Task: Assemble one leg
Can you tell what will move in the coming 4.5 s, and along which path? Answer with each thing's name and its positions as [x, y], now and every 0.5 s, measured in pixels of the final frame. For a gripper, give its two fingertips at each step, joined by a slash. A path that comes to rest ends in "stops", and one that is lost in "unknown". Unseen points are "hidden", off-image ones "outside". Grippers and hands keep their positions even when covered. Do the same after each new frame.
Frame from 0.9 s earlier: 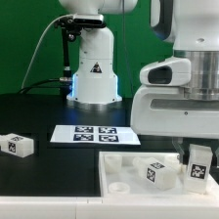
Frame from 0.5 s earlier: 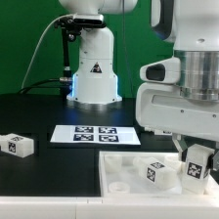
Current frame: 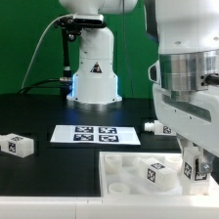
gripper: [193, 163]/[203, 170] [187, 160]/[214, 173] [187, 161]/outside [175, 169]/outside [183, 169]/[208, 168] [187, 167]/[206, 170] [190, 166]/[202, 172] [193, 165]/[201, 173] [198, 165]/[198, 173] [207, 145]/[211, 157]

